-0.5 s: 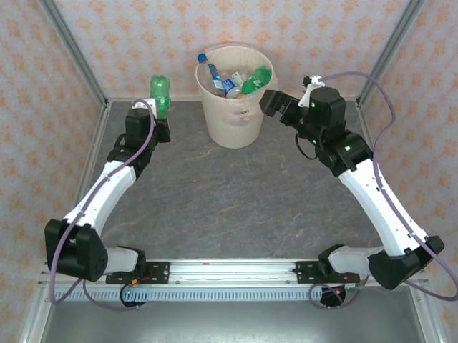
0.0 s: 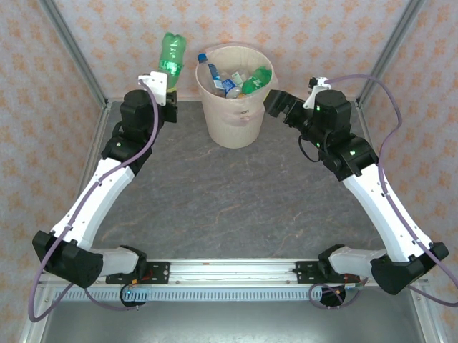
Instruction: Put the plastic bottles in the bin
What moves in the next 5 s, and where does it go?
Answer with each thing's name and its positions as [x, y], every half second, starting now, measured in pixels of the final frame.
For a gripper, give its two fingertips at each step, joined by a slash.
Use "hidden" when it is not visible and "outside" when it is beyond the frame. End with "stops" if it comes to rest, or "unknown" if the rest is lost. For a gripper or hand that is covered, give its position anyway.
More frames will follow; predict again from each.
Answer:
green plastic bottle with orange cap: [171, 62] [194, 49] [218, 36] [230, 37] [240, 41] [242, 60] [243, 61] [243, 62] [243, 62] [242, 64] [242, 67]
robot's left gripper: [164, 89]/[169, 89] [180, 74]/[185, 75] [199, 62]/[204, 64] [219, 53]/[223, 56] [217, 57]/[223, 63] [212, 51]/[226, 63] [201, 42]/[229, 57] [188, 31]/[217, 36] [193, 49]/[222, 49] [156, 65]/[187, 63] [150, 73]/[181, 70]
robot's right gripper: [270, 95]/[294, 104] [275, 93]/[299, 104] [275, 94]/[300, 105] [276, 90]/[301, 102] [272, 90]/[297, 103] [268, 92]/[293, 104] [262, 86]/[287, 98] [256, 64]/[281, 75] [260, 48]/[267, 51] [249, 54]/[249, 54] [237, 62]/[237, 62]

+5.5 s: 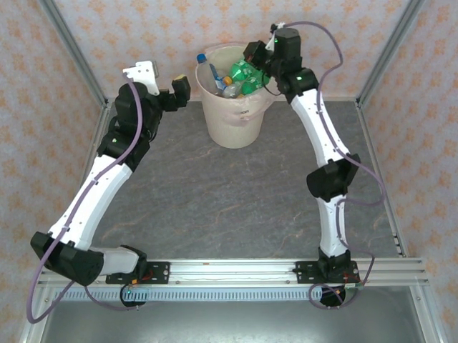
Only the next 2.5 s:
robot's left gripper: [149, 80]/[180, 77] [129, 124]/[159, 116] [123, 166]/[150, 156] [115, 180]/[141, 168] [120, 166]/[145, 155] [123, 162]/[148, 154]
robot's right gripper: [245, 50]/[245, 50] [278, 70]/[282, 72] [300, 132]/[326, 140] [313, 168]/[339, 176] [317, 157]/[342, 167] [316, 156]/[340, 164]

